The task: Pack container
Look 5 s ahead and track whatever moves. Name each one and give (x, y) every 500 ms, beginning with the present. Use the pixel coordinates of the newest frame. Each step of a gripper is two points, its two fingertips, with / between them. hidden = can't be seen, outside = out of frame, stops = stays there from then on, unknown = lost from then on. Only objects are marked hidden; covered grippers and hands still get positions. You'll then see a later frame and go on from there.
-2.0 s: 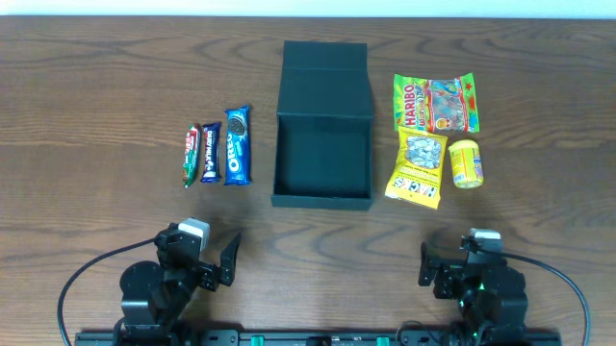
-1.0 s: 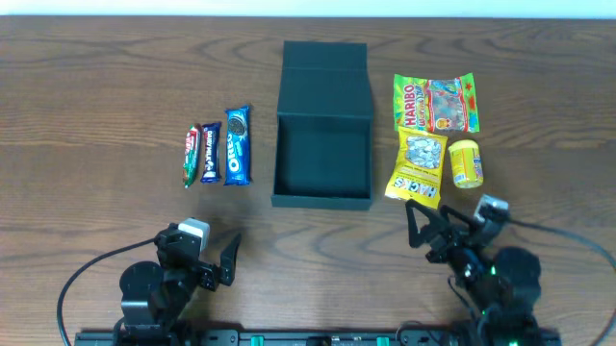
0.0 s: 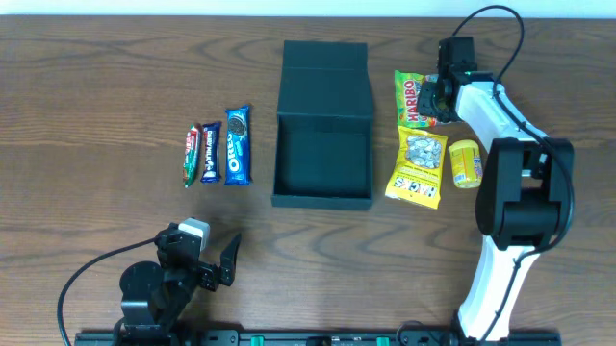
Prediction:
dark green box with open lid: (323, 125) (323, 125) (323, 127) (323, 127) (328, 125) (351, 116) (323, 122) (309, 129) stops
green Haribo candy bag: (435, 100) (432, 99) (376, 160) (378, 160) (381, 155) (397, 130) (374, 142) (367, 154) (350, 159) (334, 163) (318, 168)
right gripper: (426, 97)/(449, 100) (425, 94)/(438, 97) (360, 141)/(372, 135) (361, 155)/(371, 147) (360, 161)/(369, 153) (373, 142)/(383, 134) (356, 147)/(366, 138) (348, 160)/(358, 151) (332, 165)/(341, 156) (315, 170)/(325, 161) (298, 175)/(308, 166)

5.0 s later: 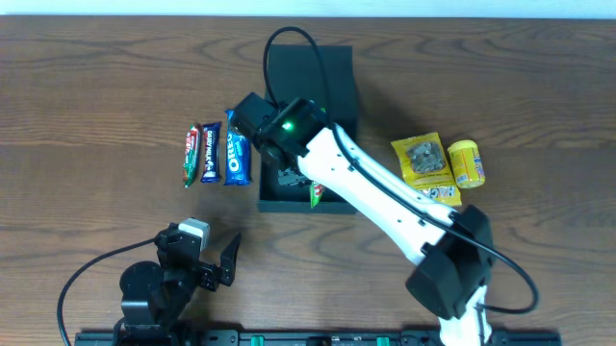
green Haribo candy bag: (318, 168) (302, 171) (299, 171) (302, 172) (306, 174) (306, 175) (306, 176) (306, 177) (307, 178) (307, 179) (309, 184)
right gripper: (298, 175)/(308, 166) (275, 176)/(296, 163) (278, 177)/(304, 165) (285, 183)/(308, 171) (291, 188)/(309, 177) (298, 161)/(312, 155) (301, 159)/(314, 155) (300, 165)/(312, 161) (296, 162)/(308, 158) (294, 160)/(305, 155) (306, 151)/(318, 146)

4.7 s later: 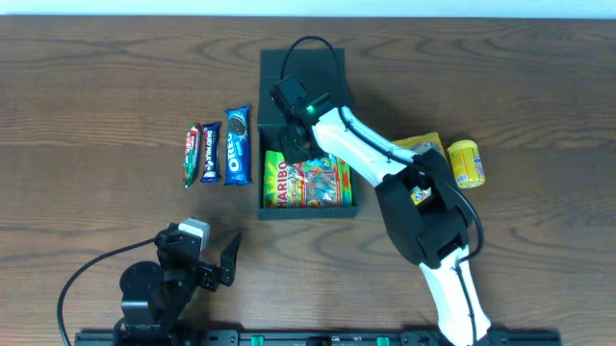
blue Oreo pack: (238, 145) (238, 145) (238, 145) (238, 145) (238, 145) (238, 145) (238, 145) (238, 145) (238, 145) (261, 143) (290, 140)
left gripper: (197, 222)/(240, 234) (197, 222)/(240, 234) (197, 222)/(240, 234) (197, 222)/(240, 234) (198, 221)/(241, 233) (201, 218)/(245, 232) (202, 186)/(245, 203) (211, 169)/(246, 180) (220, 152)/(248, 157) (245, 144)/(267, 152) (275, 138)/(290, 151)
right gripper: (293, 159)/(304, 154) (315, 146)/(328, 141) (340, 157)/(355, 153) (352, 173)/(367, 169) (359, 178)/(370, 170) (373, 178)/(375, 157) (372, 178)/(372, 154) (370, 177)/(370, 153) (369, 176)/(369, 152) (392, 170)/(394, 143) (421, 163)/(425, 132)

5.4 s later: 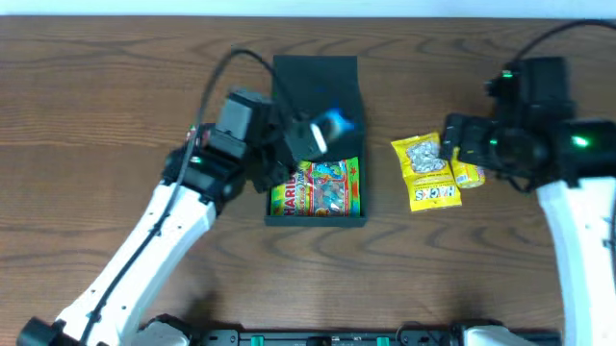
blue Oreo pack: (313, 137) (319, 151) (318, 159) (314, 164) (314, 164) (315, 159) stops
yellow Hacks candy bag: (427, 172) (427, 172) (427, 172) (427, 172) (427, 172) (427, 172) (427, 172) (427, 172) (426, 170) (403, 166) (321, 184)
left gripper: (298, 133)/(308, 151) (311, 144)/(316, 165) (280, 153)/(291, 168) (234, 161)/(253, 167) (247, 179)/(259, 182) (251, 182)/(261, 185) (251, 182)/(261, 185) (251, 182)/(261, 185) (251, 183)/(261, 185) (246, 184)/(256, 187) (221, 190)/(233, 194)
right gripper: (444, 157)/(449, 123) (458, 160)/(467, 126) (426, 170)/(430, 139) (376, 181)/(374, 155) (310, 182)/(316, 172) (294, 176)/(302, 168) (316, 172)/(329, 165) (365, 171)/(390, 165) (407, 169)/(437, 165) (393, 170)/(408, 166) (314, 195)/(326, 185)

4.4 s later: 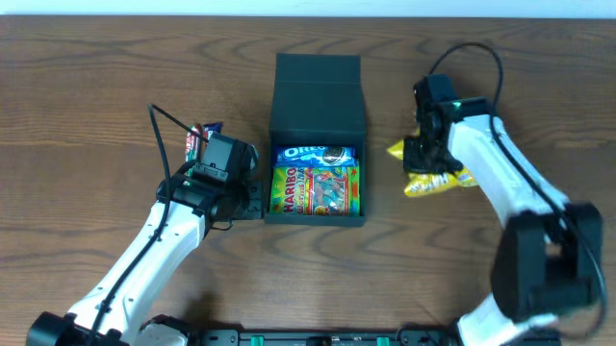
yellow Hacks candy bag: (423, 162) (324, 180) (308, 202) (309, 200) (308, 196) (308, 194) (309, 193) (309, 193) (309, 194) (308, 201) (308, 203)
left gripper: (251, 183)/(261, 185) (223, 188)/(235, 192) (214, 196)/(224, 199) (214, 200)/(224, 203) stops
right gripper: (412, 165)/(427, 162) (318, 190)/(330, 181) (297, 211)/(310, 204) (300, 197)/(314, 188) (297, 196)/(312, 197) (296, 191)/(311, 200) (299, 182)/(313, 193) (301, 193)/(314, 205) (303, 181)/(316, 195) (302, 184)/(316, 198) (421, 160)/(451, 163)

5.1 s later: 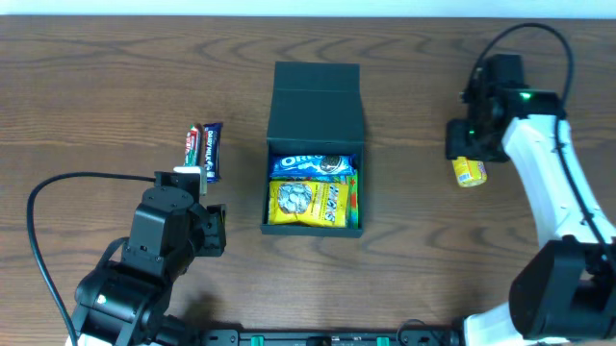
small yellow candy bottle: (468, 162) (463, 164) (416, 159) (353, 186) (345, 191) stops
dark blue Dairy Milk bar: (211, 152) (211, 152) (211, 152) (211, 152) (211, 152) (211, 152) (211, 152) (211, 152) hidden (267, 113) (327, 161)
left gripper: (214, 202)/(224, 205) (214, 200)/(225, 203) (215, 199)/(225, 202) (215, 201)/(225, 204) (212, 202)/(223, 205) (212, 203)/(222, 206) (214, 173)/(232, 177) (205, 153)/(227, 156) (204, 151)/(220, 154) (239, 126)/(251, 135) (317, 156)/(321, 169)
right gripper: (450, 154)/(485, 154) (450, 157)/(478, 155) (403, 152)/(429, 148) (341, 178)/(368, 177) (336, 191)/(362, 190) (339, 202)/(364, 197) (348, 195)/(351, 178) (372, 207)/(367, 179) (377, 209)/(372, 179) (401, 189)/(424, 176) (434, 198)/(476, 189)

